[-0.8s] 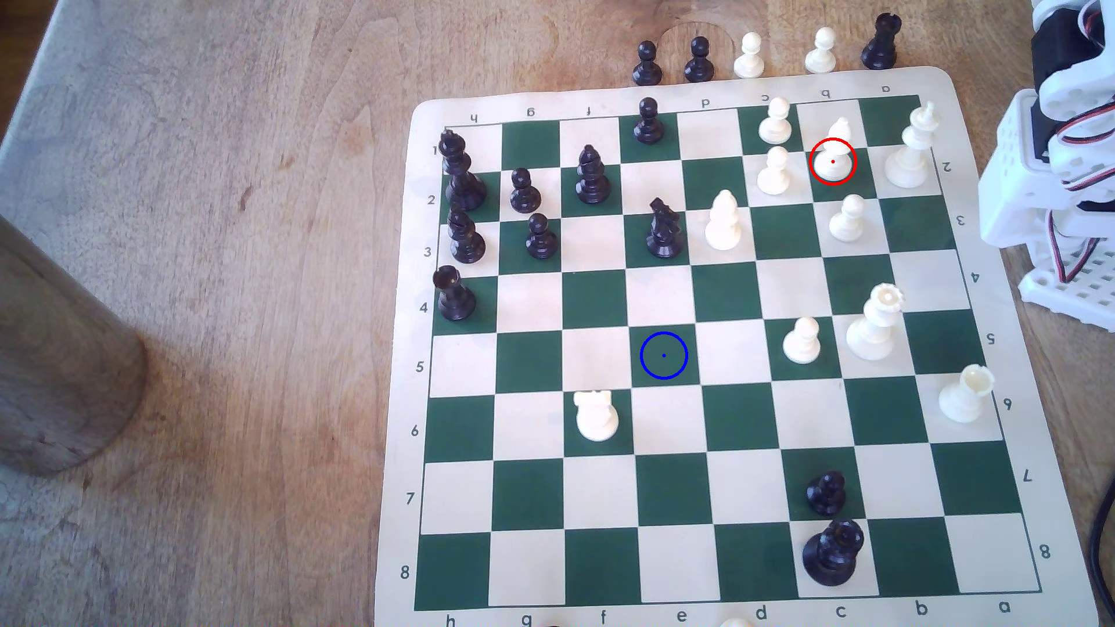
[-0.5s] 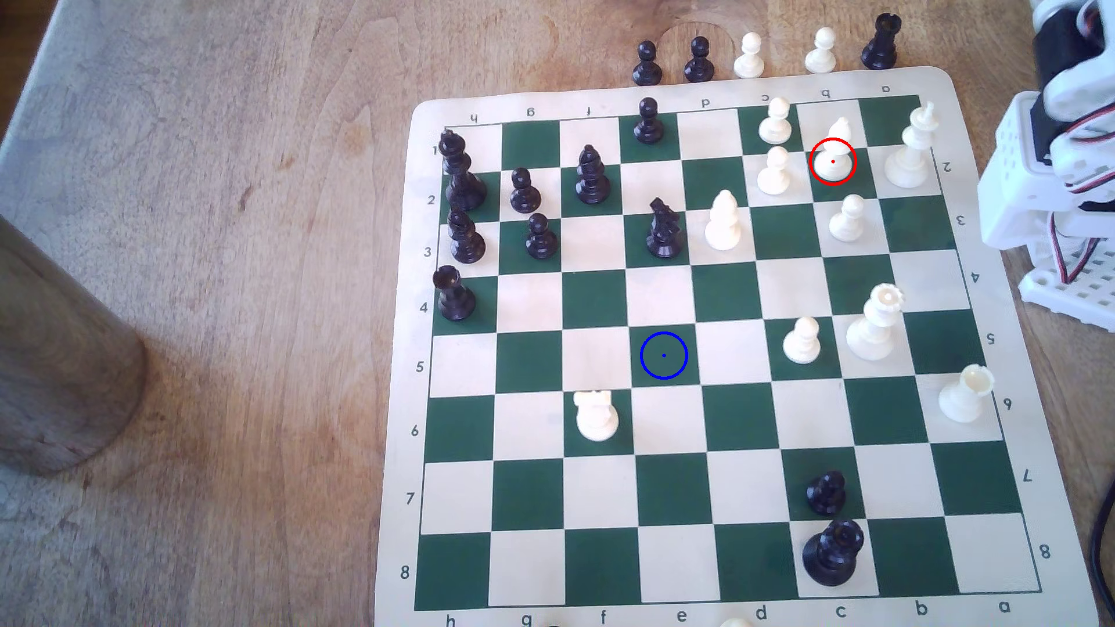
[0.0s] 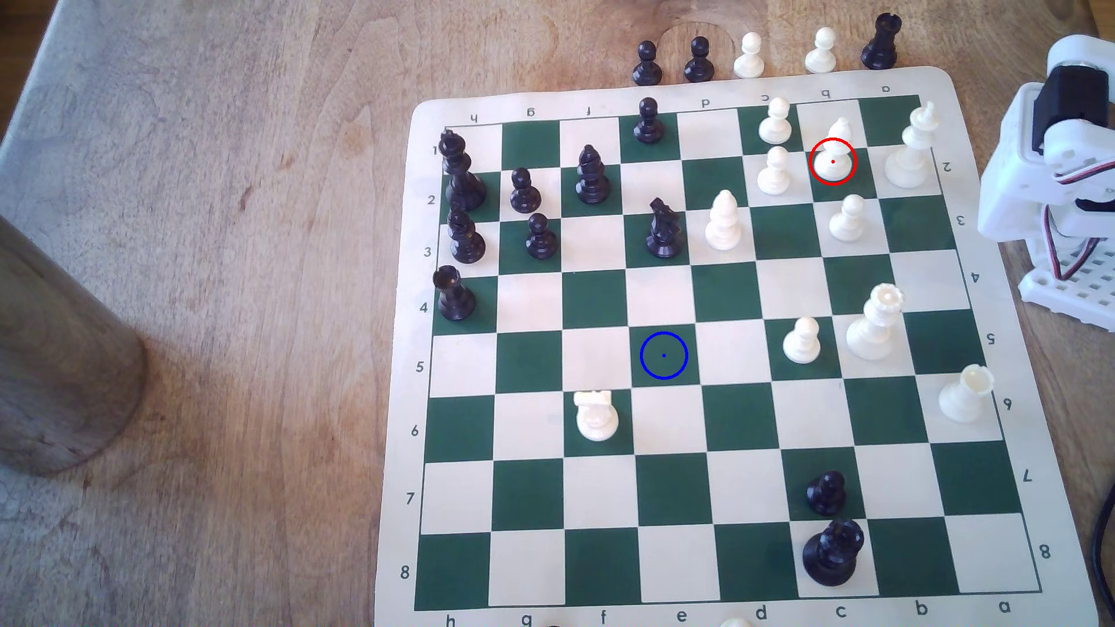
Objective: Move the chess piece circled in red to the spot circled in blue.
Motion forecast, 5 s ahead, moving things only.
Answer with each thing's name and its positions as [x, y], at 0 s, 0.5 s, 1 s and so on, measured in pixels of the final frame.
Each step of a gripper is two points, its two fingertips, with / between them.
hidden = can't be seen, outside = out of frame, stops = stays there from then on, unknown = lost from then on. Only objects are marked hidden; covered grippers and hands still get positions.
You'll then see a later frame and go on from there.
white bishop: [834, 150] [834, 150] [834, 150] [834, 150] [834, 150] [834, 150] [834, 150] [825, 148] [790, 139] stops
gripper: outside outside outside/[932, 4] [877, 37]/[864, 55] [864, 80]/[845, 103] [854, 96]/[833, 119] [837, 116]/[816, 139] [835, 138]/[820, 157] [835, 139]/[835, 139] [843, 132]/[843, 133] [792, 107]/[769, 126]

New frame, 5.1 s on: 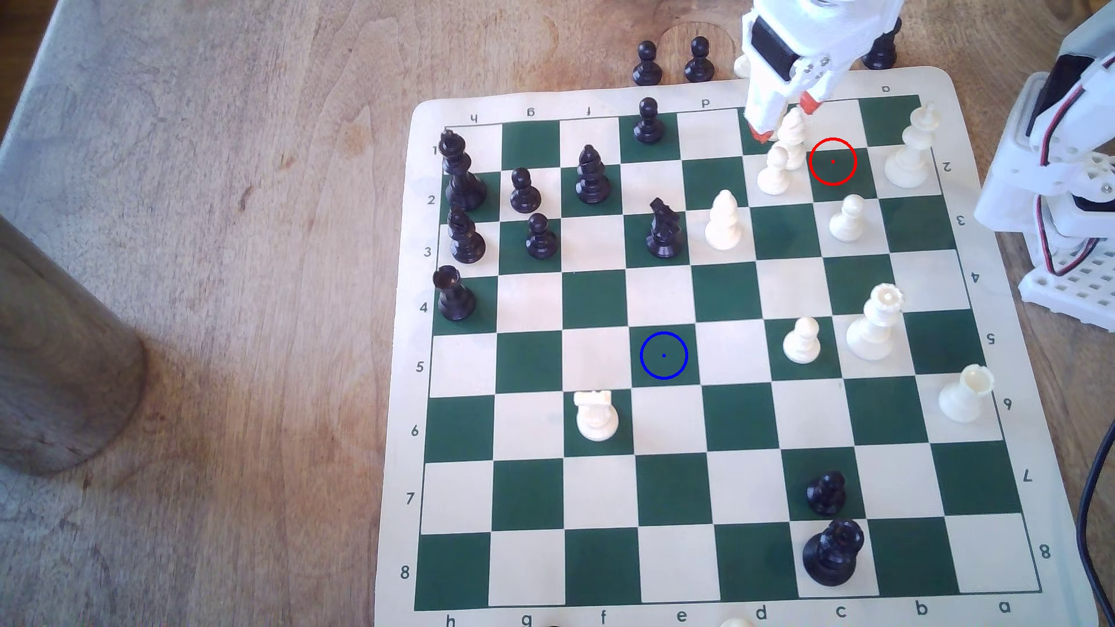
white bishop: [791, 139] [791, 139] [790, 116] [762, 138] [696, 282] [664, 330] [661, 335] [661, 345] stops
gripper: [794, 113]/[771, 131] [799, 121]/[785, 133] [811, 117]/[804, 124] [757, 96]/[751, 105] [674, 281]/[672, 292] [665, 302]/[663, 313] [662, 318]/[660, 329] [675, 329]/[673, 342] [702, 305]/[696, 349] [824, 197]/[821, 232] [830, 82]/[830, 82]

